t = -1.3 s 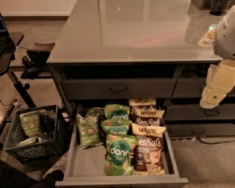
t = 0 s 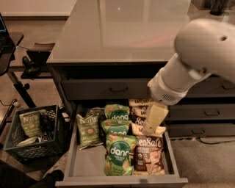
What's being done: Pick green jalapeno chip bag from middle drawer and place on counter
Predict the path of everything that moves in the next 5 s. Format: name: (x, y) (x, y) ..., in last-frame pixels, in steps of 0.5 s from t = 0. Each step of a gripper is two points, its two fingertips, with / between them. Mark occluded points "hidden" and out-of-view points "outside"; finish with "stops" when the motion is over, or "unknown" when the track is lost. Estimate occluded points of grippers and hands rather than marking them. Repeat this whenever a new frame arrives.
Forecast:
robot gripper: (146, 133)/(149, 86) (140, 135)/(143, 88) (128, 137)/(132, 94) (114, 138)/(119, 100) (106, 133)/(111, 99) (104, 133)/(109, 100) (98, 136)/(105, 104) (95, 137)/(101, 104) (91, 134)/(98, 105) (91, 133)/(96, 106) (90, 132)/(94, 106)

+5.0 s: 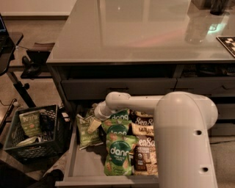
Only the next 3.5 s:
robot gripper: (90, 132)/(94, 106) (89, 133)/(93, 108) (89, 134)/(91, 110) (89, 133)/(90, 115) (89, 130)/(89, 121) (88, 128)/(88, 123) stops

